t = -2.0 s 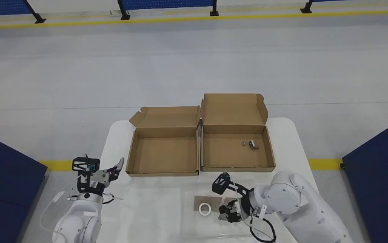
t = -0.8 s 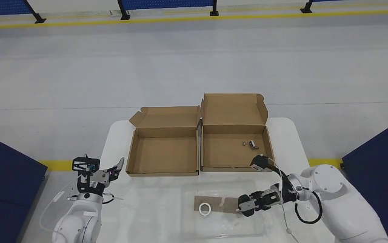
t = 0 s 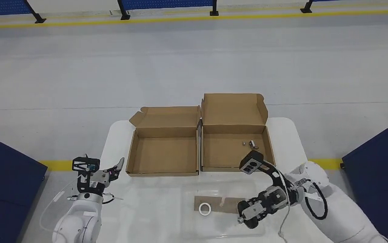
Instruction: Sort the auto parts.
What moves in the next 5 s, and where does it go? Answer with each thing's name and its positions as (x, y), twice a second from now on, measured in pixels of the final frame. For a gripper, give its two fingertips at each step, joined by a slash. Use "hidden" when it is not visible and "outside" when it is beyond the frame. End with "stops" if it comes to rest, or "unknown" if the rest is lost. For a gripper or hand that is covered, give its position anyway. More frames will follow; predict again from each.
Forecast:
small metal fitting: (240, 221) (254, 224) (276, 223) (277, 224) (266, 196) (261, 185) (270, 174) (272, 176) (258, 178) (261, 180) (264, 181)
robot's right gripper: (243, 217)/(242, 218) (256, 220)/(255, 221) (278, 219)/(277, 220) (279, 223)/(278, 225) (266, 192)/(266, 194) (261, 184)/(261, 185) (270, 173)/(269, 174) (272, 174)/(272, 175) (259, 176)/(258, 177) (261, 178)/(260, 180) (264, 179)/(264, 181)

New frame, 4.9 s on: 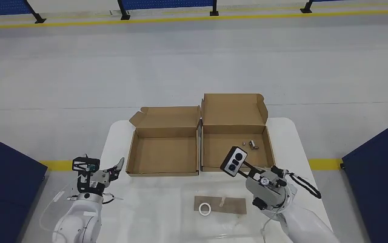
small metal fitting: (264, 181) (262, 181) (264, 182) (252, 179) (247, 178) (244, 167) (242, 153) (239, 143) (239, 143) (242, 139) (243, 135)
robot's right gripper: (265, 180)/(265, 181) (264, 180)/(264, 181) (264, 180)/(264, 181) (254, 177)/(253, 178) (252, 179)/(251, 180) (241, 149)/(241, 150) (241, 142)/(241, 143) (241, 142)/(241, 143) (241, 142)/(241, 143) (241, 142)/(241, 143) (243, 132)/(244, 133)

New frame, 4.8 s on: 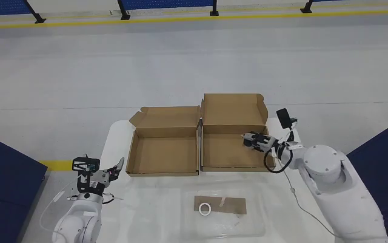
small metal fitting: (243, 135) hidden hidden hidden hidden hidden hidden hidden (237, 149) stops
robot's right gripper: (244, 135)/(244, 136) (241, 133)/(242, 133) (241, 134)/(241, 135) (243, 137)/(244, 137) (241, 142)/(242, 142) (240, 146)/(240, 146) (238, 148)/(238, 148) (221, 142)/(245, 149) (217, 136)/(245, 144) (214, 136)/(241, 144) (234, 149)/(249, 154)

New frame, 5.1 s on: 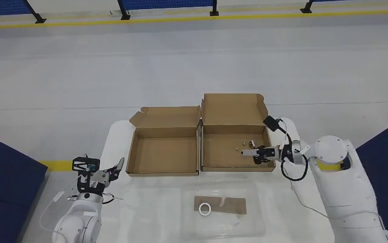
robot's left gripper: (87, 155)/(126, 159) (87, 155)/(126, 159) (87, 155)/(126, 159) (108, 152)/(146, 166) (126, 155)/(160, 176) (149, 162)/(178, 192) (175, 178)/(191, 219) (186, 190)/(196, 235) (194, 188)/(206, 232) (197, 196)/(206, 240) (198, 194)/(207, 236)
robot's right gripper: (242, 152)/(254, 157) (269, 175)/(263, 174) stops

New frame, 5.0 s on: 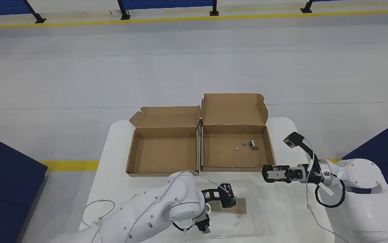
robot's left gripper: (198, 194)/(207, 236) (200, 192)/(207, 232) (202, 192)/(209, 231) (203, 192)/(210, 229) (202, 193)/(210, 229) (203, 203)/(207, 218) (202, 202)/(205, 213) (202, 201)/(205, 212) (202, 202)/(205, 215) stops

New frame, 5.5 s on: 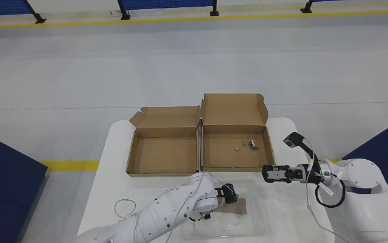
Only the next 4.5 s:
silver metal ring: hidden hidden hidden hidden hidden (209, 210) (208, 212) (216, 208) (217, 202) (213, 197)
robot's left gripper: (203, 202)/(206, 216) (202, 202)/(205, 215) (204, 207)/(204, 208) (207, 208)/(208, 209) (210, 209)/(210, 210) (211, 205)/(211, 206) (208, 206)/(208, 207) (220, 199)/(220, 200) (223, 195)/(223, 197) (215, 190)/(215, 192)

